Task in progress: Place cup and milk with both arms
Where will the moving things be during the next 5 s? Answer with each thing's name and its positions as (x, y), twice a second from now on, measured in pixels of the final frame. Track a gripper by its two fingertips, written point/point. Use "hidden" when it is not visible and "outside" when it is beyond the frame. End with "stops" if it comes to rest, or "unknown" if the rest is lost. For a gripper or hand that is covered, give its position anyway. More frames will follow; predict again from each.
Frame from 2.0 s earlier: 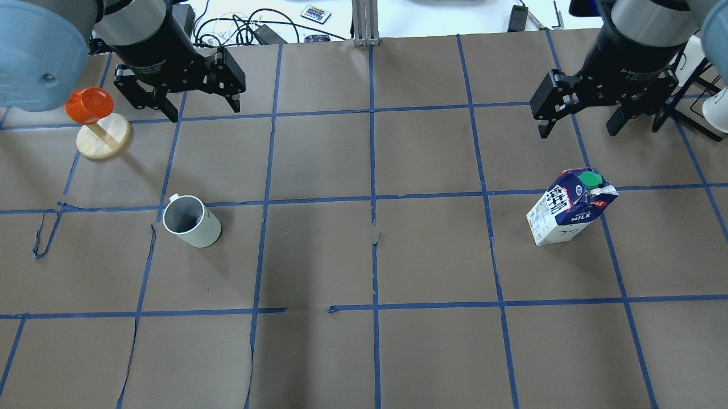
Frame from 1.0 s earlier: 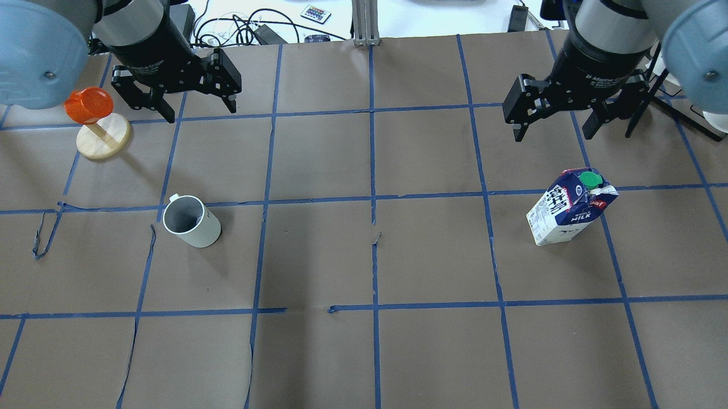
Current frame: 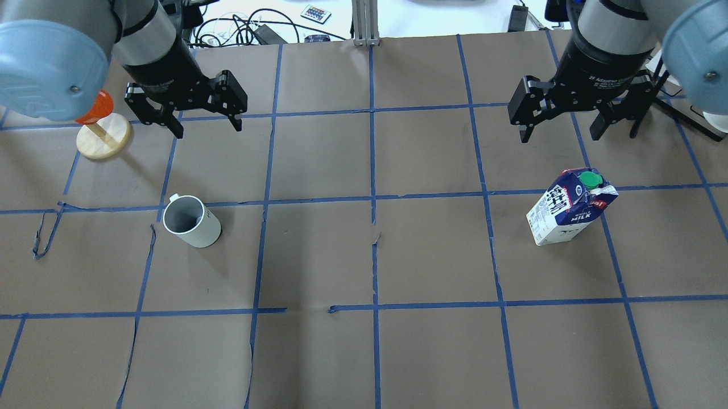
white mug: (191, 220) (191, 220) (191, 219) (190, 214) (191, 208) (245, 193) (325, 218) (358, 232) (380, 240) (383, 237) (386, 235)
robot's left gripper: (183, 133)/(236, 126) (186, 183)/(231, 181) (181, 214)/(222, 214) (194, 217)/(214, 217) (205, 200)/(207, 200) (262, 179)/(264, 179) (341, 201)/(343, 200) (388, 221)/(390, 220) (391, 212)/(402, 203) (347, 162)/(383, 132) (262, 115)/(315, 95)
robot's right gripper: (524, 136)/(589, 135) (529, 136)/(594, 133) (528, 138)/(593, 135) (522, 139)/(586, 137) (522, 141)/(585, 139) (525, 145)/(589, 142) (526, 146)/(589, 143) (528, 145)/(592, 143) (531, 145)/(594, 142) (548, 144)/(608, 140) (549, 132)/(604, 125)

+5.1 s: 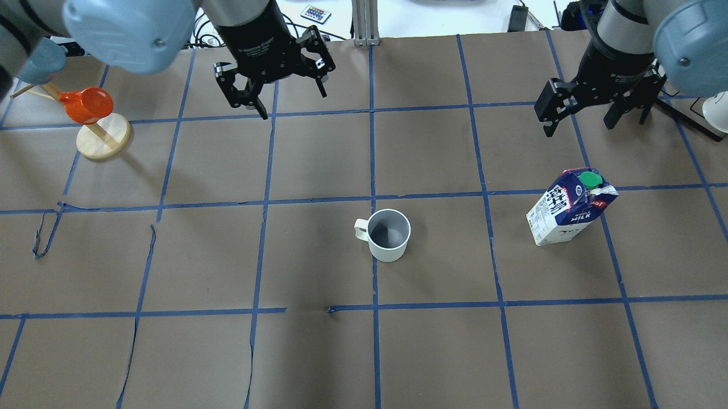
blue and white milk carton: (570, 207) (570, 207) (570, 207) (570, 207) (570, 207) (570, 207) (567, 202) (554, 188) (505, 185) (472, 192) (451, 200)
robot's left gripper: (246, 115)/(302, 99) (191, 141)/(251, 135) (165, 125)/(222, 121) (162, 123)/(219, 119) (160, 123)/(218, 120) stops
robot's right gripper: (548, 133)/(603, 126) (557, 153)/(607, 145) (558, 169)/(607, 161) (559, 179)/(607, 170) (562, 187)/(608, 178) (570, 188)/(594, 184) (571, 185)/(591, 182) (553, 166)/(572, 164) (502, 165)/(522, 165) (463, 171)/(482, 172) (444, 182)/(463, 182)

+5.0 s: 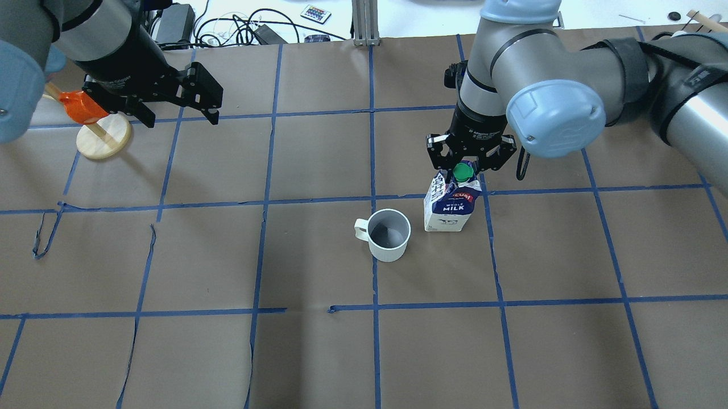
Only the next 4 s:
blue and white milk carton: (452, 199) (442, 206) (437, 211) stops
robot's right gripper: (445, 181)/(464, 181) (435, 189)/(454, 189) (432, 192)/(452, 191) (422, 184)/(463, 183) (440, 153)/(491, 152) (502, 141)/(560, 139) (517, 135)/(576, 135) (521, 129)/(581, 129) (520, 131)/(581, 130)

